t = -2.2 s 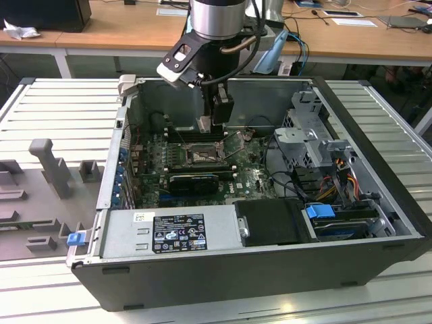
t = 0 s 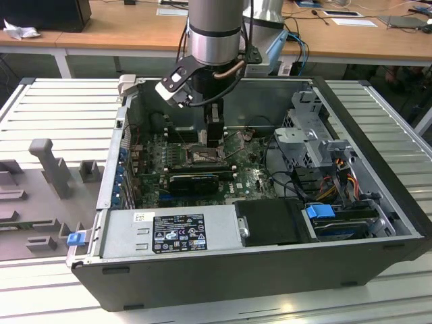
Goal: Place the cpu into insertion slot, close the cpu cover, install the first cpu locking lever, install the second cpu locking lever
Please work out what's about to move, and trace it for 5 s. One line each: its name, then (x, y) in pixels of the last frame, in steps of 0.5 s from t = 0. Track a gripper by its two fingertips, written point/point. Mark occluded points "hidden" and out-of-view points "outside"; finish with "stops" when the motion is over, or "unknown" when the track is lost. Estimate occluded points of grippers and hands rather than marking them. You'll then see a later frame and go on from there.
silver CPU chip: (205, 138) (204, 141) (203, 143) (203, 146) (202, 148) (202, 151) stops
gripper: (212, 147)/(211, 133) (212, 150)/(210, 136) (211, 154)/(209, 139) (210, 154)/(209, 140) (207, 157)/(205, 144) (206, 159)/(204, 145) (205, 161)/(204, 147) (205, 162)/(204, 148) (205, 162)/(204, 148) (205, 162)/(204, 148) (206, 160)/(204, 144)

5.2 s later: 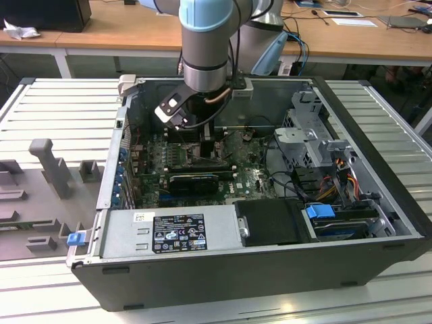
gripper: (206, 159)/(204, 144) (205, 154)/(205, 149) (205, 151)/(205, 151) (205, 151)/(205, 151) (205, 150)/(205, 150) (205, 149)/(205, 149) (205, 148)/(205, 148) (205, 147)/(205, 147) stops

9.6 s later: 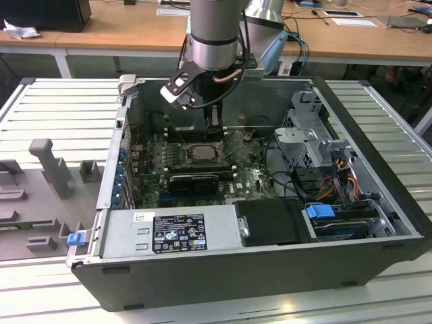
gripper: (211, 139)/(211, 138) (213, 137)/(213, 136) (225, 136)/(225, 136) (227, 135)/(226, 135) (229, 135)/(229, 135) (231, 135)/(231, 135) (232, 135)/(232, 135) (238, 135)/(238, 135) (245, 135)/(245, 135) (252, 137)/(252, 137) (250, 140)/(250, 140)

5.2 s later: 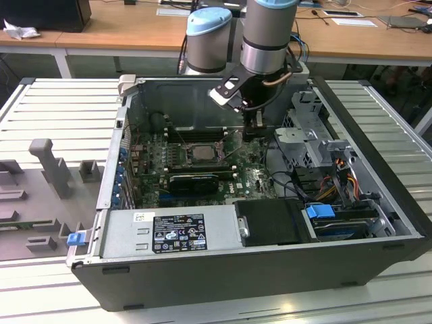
metal CPU socket cover: (231, 144) (225, 142) (218, 142) (210, 146) (205, 153) stops
gripper: (247, 140)/(247, 140) (238, 141)/(238, 140) (228, 141)/(228, 141) (219, 142)/(219, 141) (217, 146)/(217, 145) (211, 146)/(211, 146) (205, 147)/(205, 146) (203, 147)/(203, 146) (203, 143)/(203, 142) (203, 136)/(203, 136) (204, 132)/(203, 132)

